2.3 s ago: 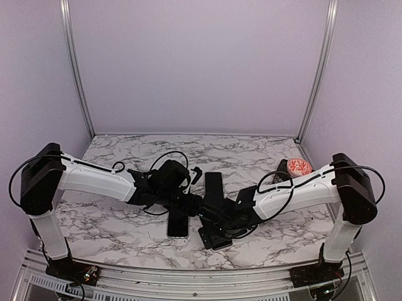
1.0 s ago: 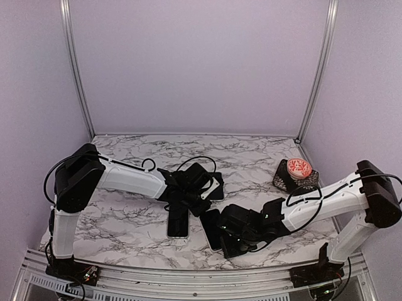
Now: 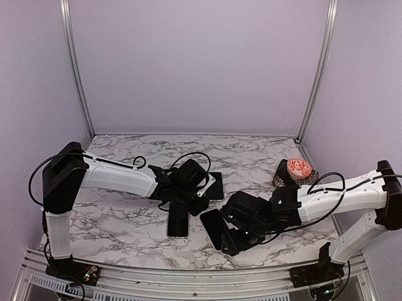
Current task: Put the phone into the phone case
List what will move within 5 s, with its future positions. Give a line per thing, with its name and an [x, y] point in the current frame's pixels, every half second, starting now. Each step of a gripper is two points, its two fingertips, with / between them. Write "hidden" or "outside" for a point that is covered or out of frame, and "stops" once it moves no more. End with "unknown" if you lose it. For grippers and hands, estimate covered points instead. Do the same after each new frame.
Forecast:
black phone in pale pink case: [217, 230] [217, 230] [217, 230] [217, 230] [216, 230] [216, 230] [216, 230] [216, 230] [213, 223] [205, 205] [201, 188]
robot's left gripper: [200, 201]/[206, 207] [183, 183]/[201, 195] [179, 187]/[197, 199] [189, 212]/[198, 221] [193, 227]/[200, 235] [187, 207]/[198, 216] [174, 194]/[188, 203] [174, 195]/[188, 204] [174, 195]/[188, 204] [180, 187]/[197, 191] [191, 175]/[196, 176]
robot's right gripper: [222, 250]/[238, 244] [212, 230]/[237, 221] [211, 230]/[231, 222] [228, 232]/[231, 231] [229, 234]/[229, 234] [210, 222]/[235, 213] [203, 237]/[226, 227] [207, 244]/[229, 232] [209, 242]/[227, 233] [197, 221]/[216, 210] [192, 203]/[213, 192]

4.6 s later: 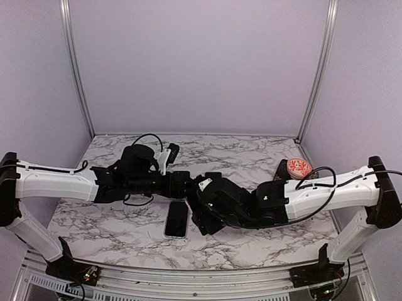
black phone in pale pink case: [203, 203] [201, 186] [202, 186] [200, 199] [199, 209] [199, 213] [203, 195] [202, 199] [203, 194] [202, 189] [203, 186]
robot's left gripper: [181, 182]/[198, 185] [192, 175]/[195, 175] [195, 175]/[196, 176] [197, 194]/[198, 197] [197, 202]/[197, 206] [196, 205]/[197, 210] [191, 180]/[193, 201] [193, 182]/[193, 184] [196, 183]/[199, 199] [200, 194]/[201, 197] [199, 194]/[199, 196]
robot's right gripper: [194, 218]/[214, 207] [192, 202]/[213, 190] [194, 201]/[220, 184] [212, 202]/[220, 179] [206, 207]/[207, 192] [205, 200]/[205, 198] [214, 183]/[214, 181] [212, 186]/[212, 183] [212, 180]/[213, 178] [212, 178]/[214, 162] [209, 188]/[209, 186]

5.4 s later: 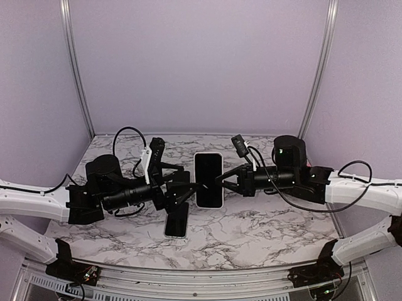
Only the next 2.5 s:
black phone in pale pink case: [209, 181] [214, 213] [214, 219] [215, 224] stops
robot's left gripper: [183, 169]/[198, 186] [153, 186]/[169, 191] [150, 198]/[165, 203] [150, 198]/[165, 204] [144, 191]/[163, 197] [96, 169]/[121, 168]
robot's right gripper: [216, 181]/[217, 180] [220, 211]/[220, 211] [221, 220]/[222, 221] [220, 222]/[224, 225] [221, 198]/[239, 203] [279, 167]/[300, 172]

